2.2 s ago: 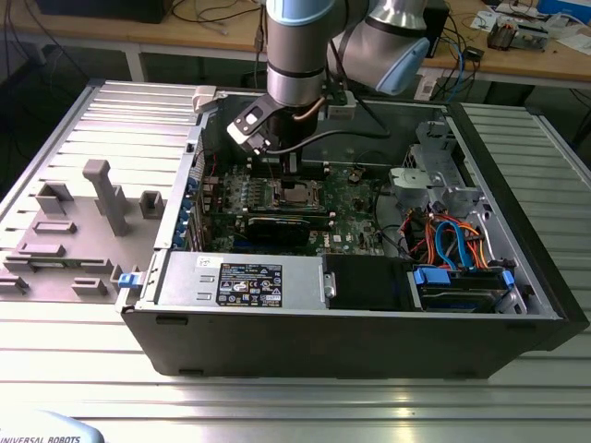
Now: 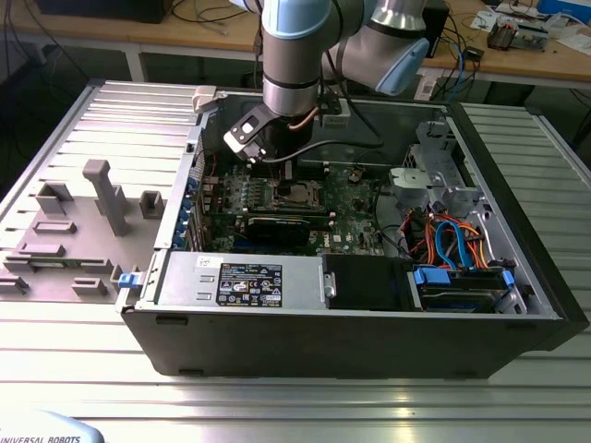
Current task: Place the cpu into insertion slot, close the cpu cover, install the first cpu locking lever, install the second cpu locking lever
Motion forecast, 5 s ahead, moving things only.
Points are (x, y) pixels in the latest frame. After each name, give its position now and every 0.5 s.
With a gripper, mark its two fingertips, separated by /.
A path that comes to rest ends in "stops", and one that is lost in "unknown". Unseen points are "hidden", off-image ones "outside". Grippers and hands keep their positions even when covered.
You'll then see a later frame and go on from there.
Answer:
gripper: (284, 194)/(284, 194) (283, 192)/(283, 192) (283, 194)/(283, 194) (286, 195)/(286, 194) (287, 194)/(287, 194) (288, 191)/(288, 191) (288, 189)/(288, 189) (288, 190)/(288, 189) (289, 190)/(288, 190) (295, 190)/(295, 190) (296, 190)/(296, 190)

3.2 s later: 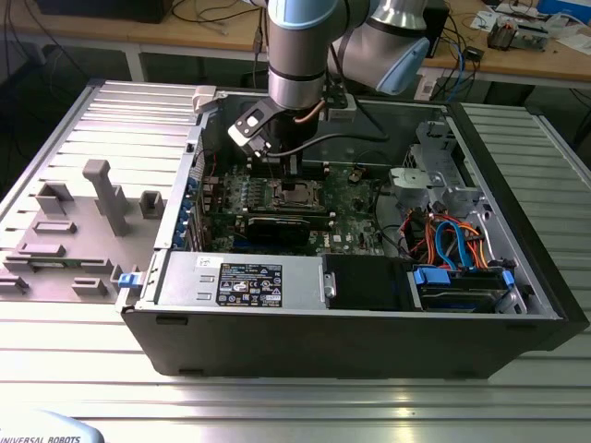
gripper: (288, 189)/(288, 189) (288, 190)/(288, 189) (291, 190)/(291, 190) (296, 190)/(296, 190) (296, 190)/(296, 190) (296, 190)/(296, 190) (297, 190)/(297, 190) (297, 190)/(297, 190) (297, 188)/(297, 188) (297, 183)/(297, 183) (298, 177)/(298, 176)

